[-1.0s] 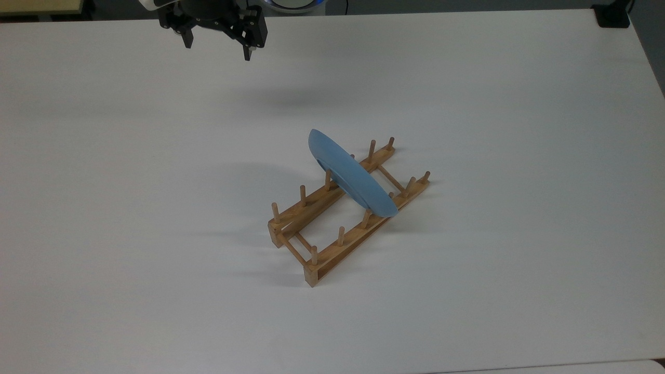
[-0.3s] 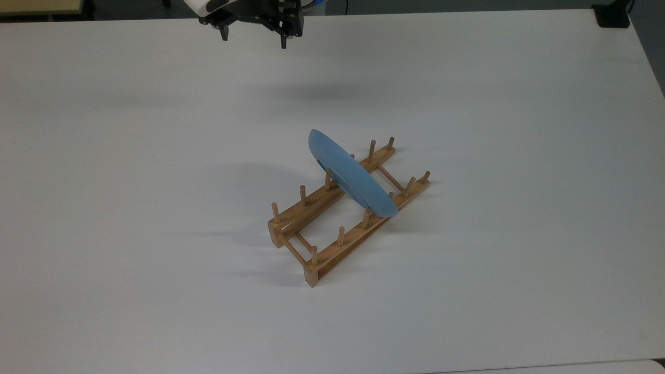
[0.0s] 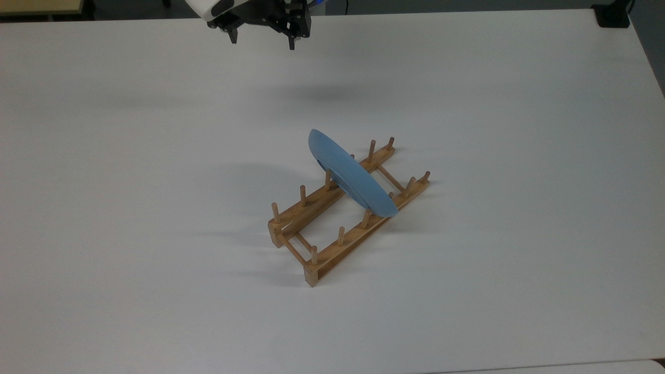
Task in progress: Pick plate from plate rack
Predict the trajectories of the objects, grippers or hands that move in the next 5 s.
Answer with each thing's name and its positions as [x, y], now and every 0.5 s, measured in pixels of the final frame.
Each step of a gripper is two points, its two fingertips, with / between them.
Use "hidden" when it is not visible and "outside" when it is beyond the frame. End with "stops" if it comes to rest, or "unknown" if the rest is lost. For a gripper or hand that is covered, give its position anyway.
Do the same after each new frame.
blue plate: [352, 173] [352, 173] [352, 173] [352, 173] [356, 175] [364, 178] [366, 180] [368, 173] [346, 163] [287, 115] [242, 83]
gripper: [238, 39]/[291, 45] [240, 70]/[293, 75] [276, 94]/[332, 95] [293, 114]/[341, 115] [323, 154]/[354, 155] [336, 159]/[348, 159] [336, 157]/[340, 157] [335, 147]/[340, 148] [312, 125]/[317, 126] [232, 89]/[237, 89] [181, 60]/[184, 59]

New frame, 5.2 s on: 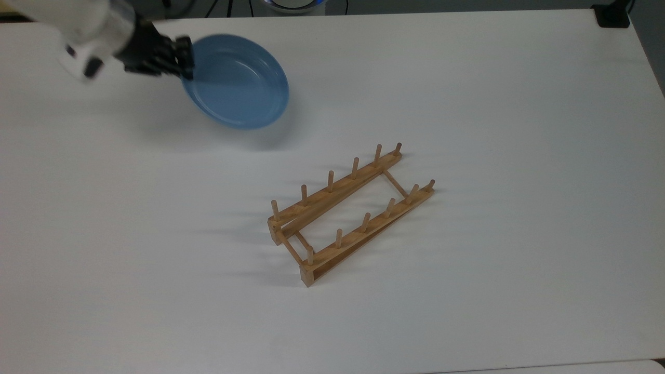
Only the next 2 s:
blue plate: [235, 81] [261, 118] stops
gripper: [189, 75]/[193, 74] [218, 115]/[222, 114] [209, 116]/[226, 113] [198, 118]/[239, 116] [229, 75]/[280, 80]

